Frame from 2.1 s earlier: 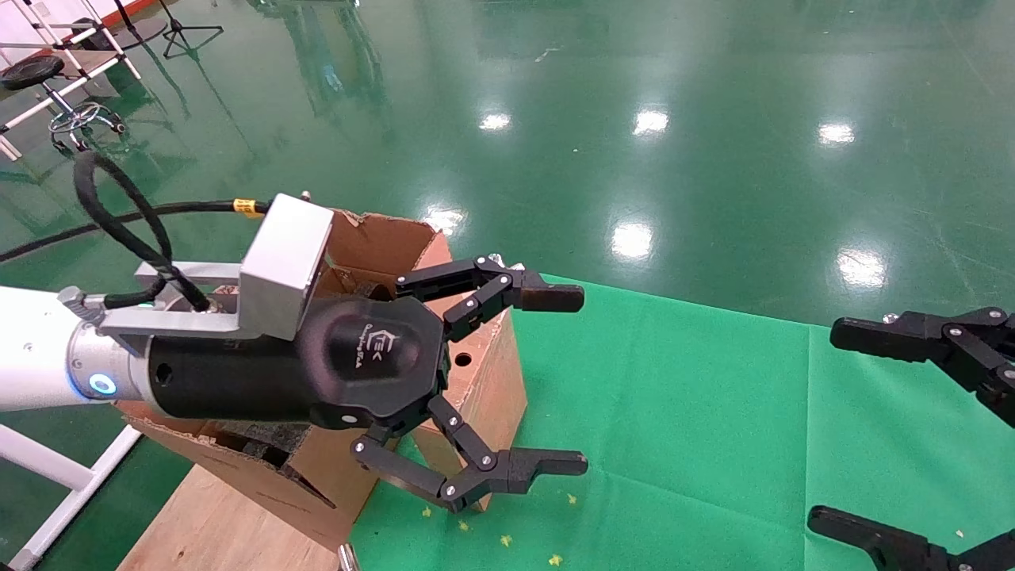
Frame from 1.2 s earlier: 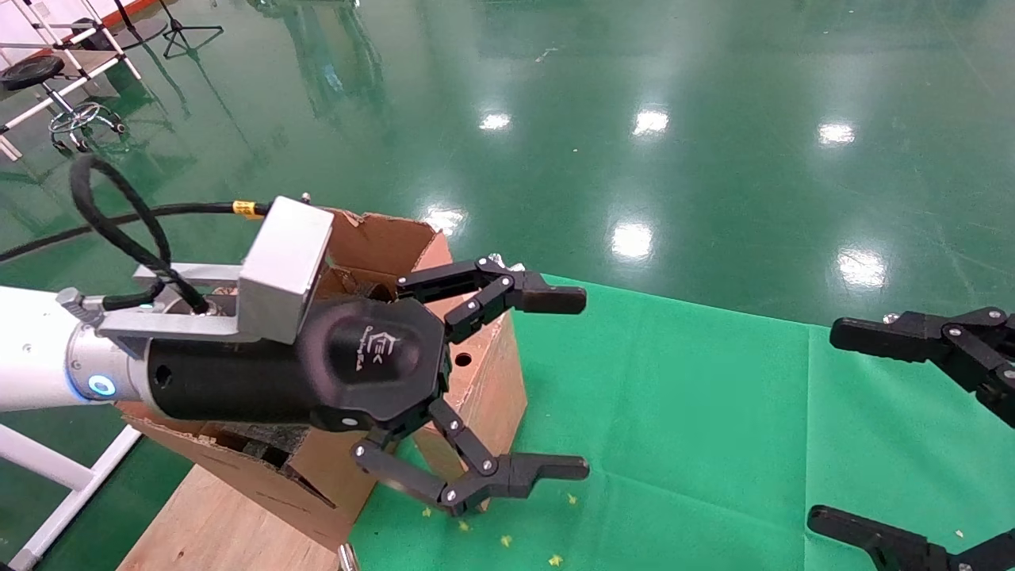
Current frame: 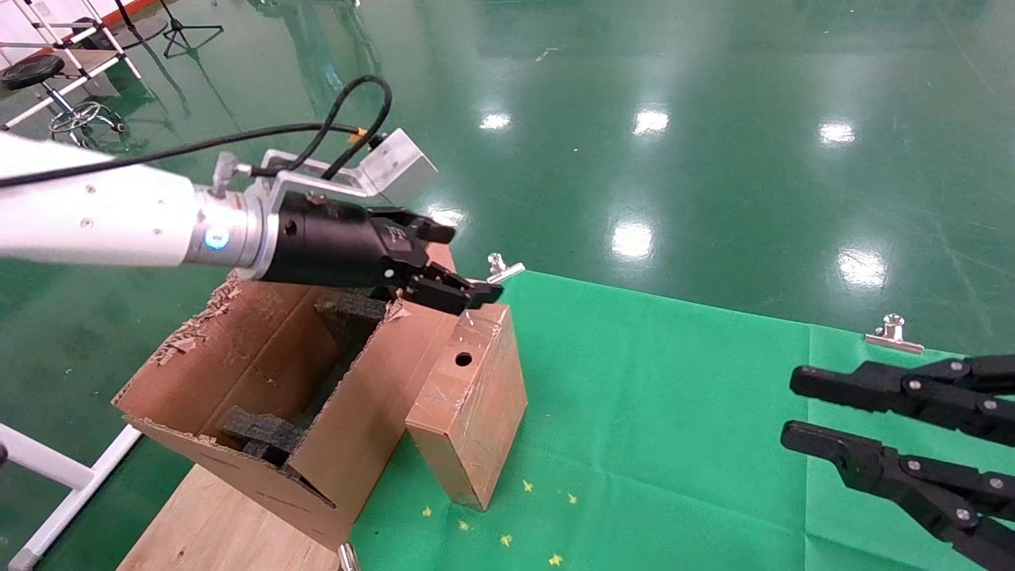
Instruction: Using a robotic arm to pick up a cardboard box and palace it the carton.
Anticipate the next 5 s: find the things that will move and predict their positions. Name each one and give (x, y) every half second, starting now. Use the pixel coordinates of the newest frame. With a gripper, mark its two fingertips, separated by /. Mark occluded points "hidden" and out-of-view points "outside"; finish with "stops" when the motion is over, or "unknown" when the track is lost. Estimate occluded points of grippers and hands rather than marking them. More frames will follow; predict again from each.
small taped cardboard box: (468, 403) (468, 403) (468, 403) (468, 403) (468, 403) (466, 405) (457, 321) (381, 263) (263, 259) (246, 317) (242, 329)
robot's left gripper: (506, 301)/(475, 248) (501, 332)/(461, 292) (503, 376)/(463, 335) (509, 379)/(468, 338) (509, 378)/(470, 339) (505, 374)/(478, 346) (486, 302)/(472, 289) (365, 142)/(352, 131) (266, 193)/(253, 184) (253, 265)/(241, 258) (245, 273)/(234, 267)
robot's right gripper: (942, 497)/(948, 427) (937, 467)/(939, 451) (937, 464)/(938, 455) (937, 463)/(938, 454) (938, 471)/(940, 447) (946, 508)/(953, 420) (973, 555)/(981, 396) outside/(997, 388) stops

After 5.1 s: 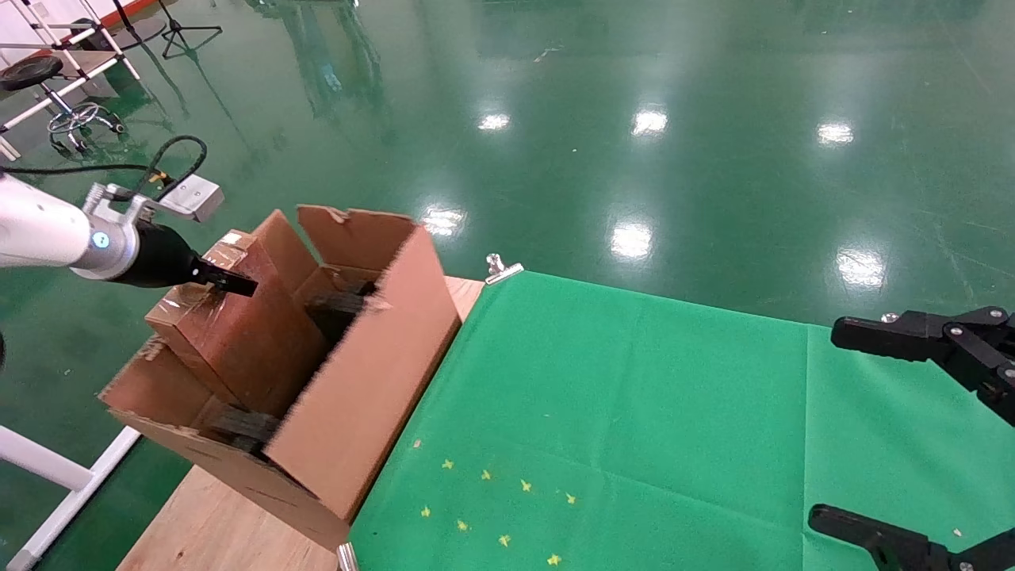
small taped cardboard box: (241, 332) (254, 347) (267, 362) (276, 368) (294, 383) (314, 404) (314, 406) (314, 406) (314, 406) (314, 406) hidden
robot's left gripper: (246, 271)/(235, 265) (268, 280)/(258, 275) (279, 323)/(270, 317) (296, 338)/(287, 334) (292, 330)/(278, 323) (312, 277)/(284, 264) (339, 220)/(299, 198) (395, 222)/(356, 195) (463, 236)/(430, 197) (527, 281)/(502, 218) (573, 404)/(566, 286)

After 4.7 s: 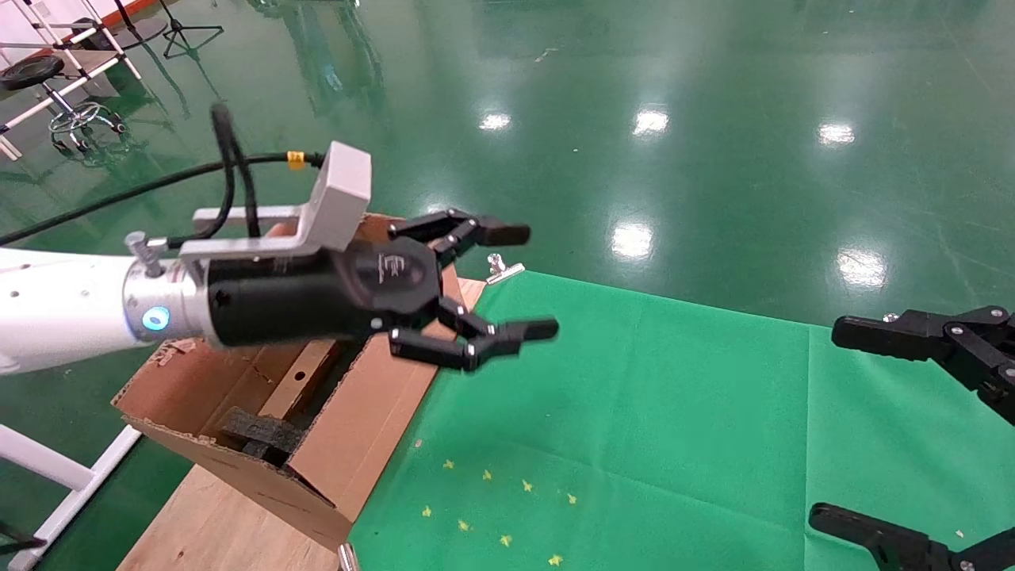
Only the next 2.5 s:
robot's left gripper: (550, 318)/(530, 238) (578, 459)/(579, 317) (578, 467)/(580, 321) (578, 455)/(578, 315) stops

